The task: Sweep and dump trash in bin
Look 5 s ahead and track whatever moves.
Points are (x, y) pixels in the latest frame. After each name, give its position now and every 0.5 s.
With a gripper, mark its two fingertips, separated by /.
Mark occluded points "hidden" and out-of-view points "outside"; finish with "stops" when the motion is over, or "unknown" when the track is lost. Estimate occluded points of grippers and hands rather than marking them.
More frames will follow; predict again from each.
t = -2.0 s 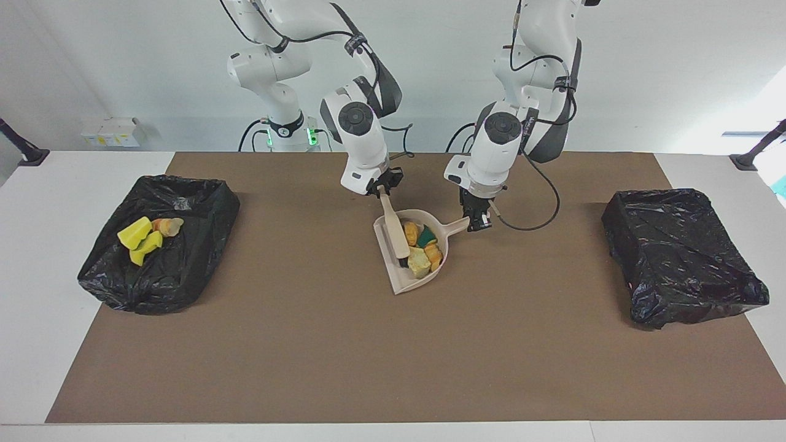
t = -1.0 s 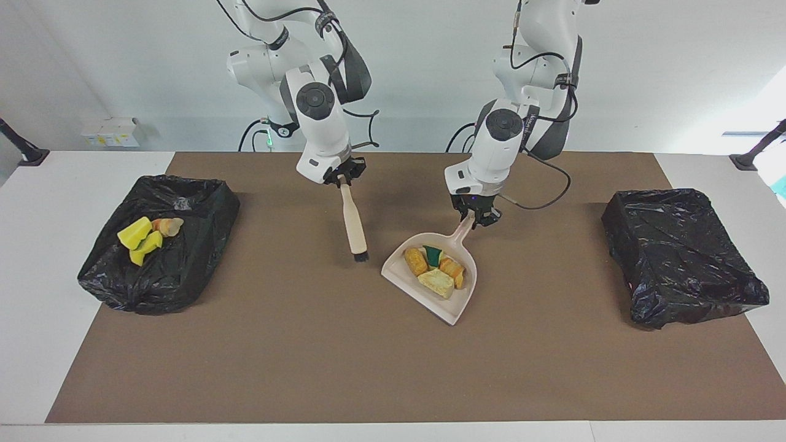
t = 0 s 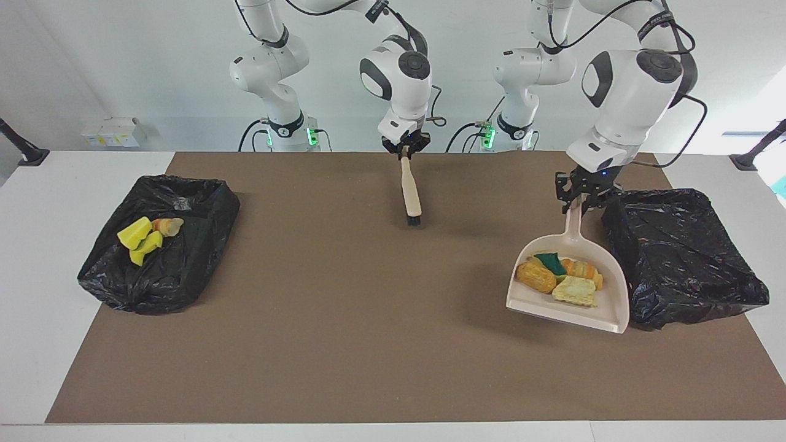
beige dustpan: (569, 279) (653, 261) (717, 235) (719, 218) (727, 208) (740, 214) (741, 224) (741, 221) (741, 213) (726, 215) (695, 221)
golden bread roll: (536, 275) (621, 259) (682, 232) (678, 223) (652, 230) (650, 234) (650, 236) (650, 236) (650, 236) (650, 236) hidden
pale yellow bread wedge: (575, 291) (660, 273) (724, 248) (716, 238) (691, 243) (690, 247) (690, 246) (690, 246) (690, 246) (690, 246) hidden
orange striped croissant: (582, 271) (662, 254) (732, 230) (733, 218) (701, 223) (677, 228) (672, 230) (672, 230) (672, 230) (672, 230) hidden
green and yellow sponge: (550, 264) (630, 247) (695, 222) (701, 208) (697, 203) (707, 205) (706, 214) (703, 214) (699, 213) (683, 227) hidden
robot's left gripper: (567, 211)/(581, 214) (651, 194)/(664, 197) (721, 170)/(736, 173) (749, 154)/(765, 159) (775, 145)/outside outside outside outside outside (785, 141)/outside (767, 145)/(784, 153)
robot's right gripper: (401, 158)/(409, 158) (409, 159)/(417, 158) (400, 153)/(429, 153) (372, 151)/(406, 150) (314, 163)/(353, 158) (238, 176)/(282, 170) (187, 174)/(232, 176) (173, 172)/(218, 176) (183, 160)/(229, 162) (196, 158)/(239, 159) (199, 155)/(242, 156)

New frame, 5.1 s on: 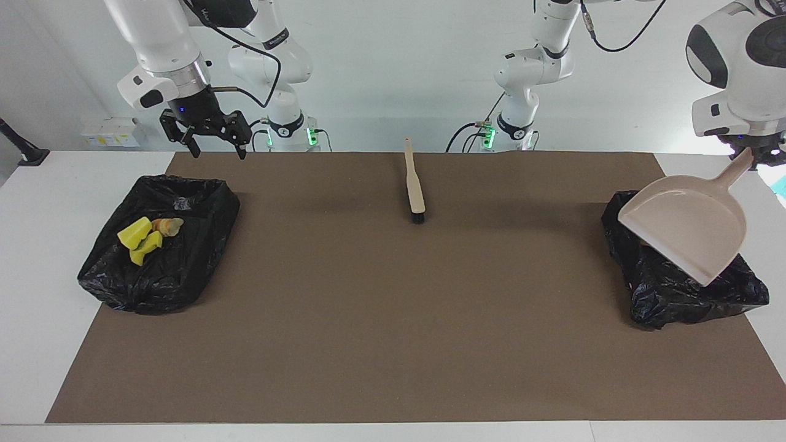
beige dustpan: (688, 222) (660, 233) (550, 249) (439, 269) (409, 287) stops
robot's left gripper: (746, 153)/(762, 161) (677, 168)/(693, 175) (562, 191)/(575, 200) (459, 204)/(472, 210) (401, 230)/(412, 231) (400, 230)/(412, 230) (395, 230)/(411, 230) (413, 238)/(446, 235) (487, 215)/(523, 214) (557, 200)/(594, 200) (584, 169)/(623, 168)
robot's right gripper: (199, 155)/(242, 156) (199, 155)/(241, 156) (190, 149)/(232, 152) (181, 149)/(224, 152) (183, 150)/(226, 152) stops

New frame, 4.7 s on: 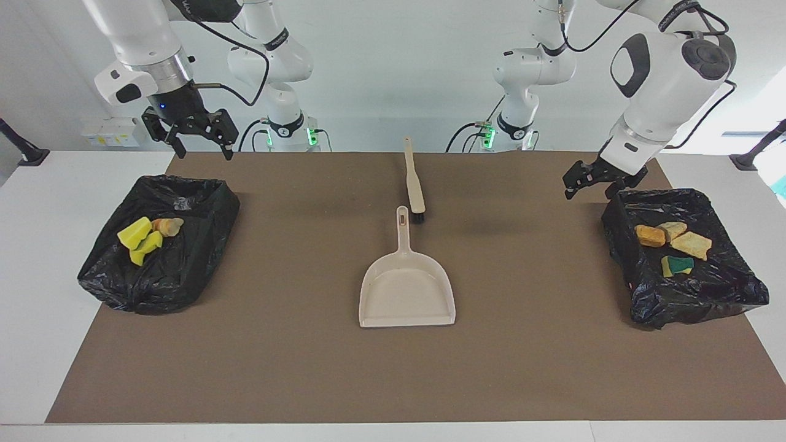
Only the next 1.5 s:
robot's left gripper: (572, 193)/(610, 192) (588, 150)/(629, 149) (589, 130)/(630, 130) (599, 133)/(640, 132)

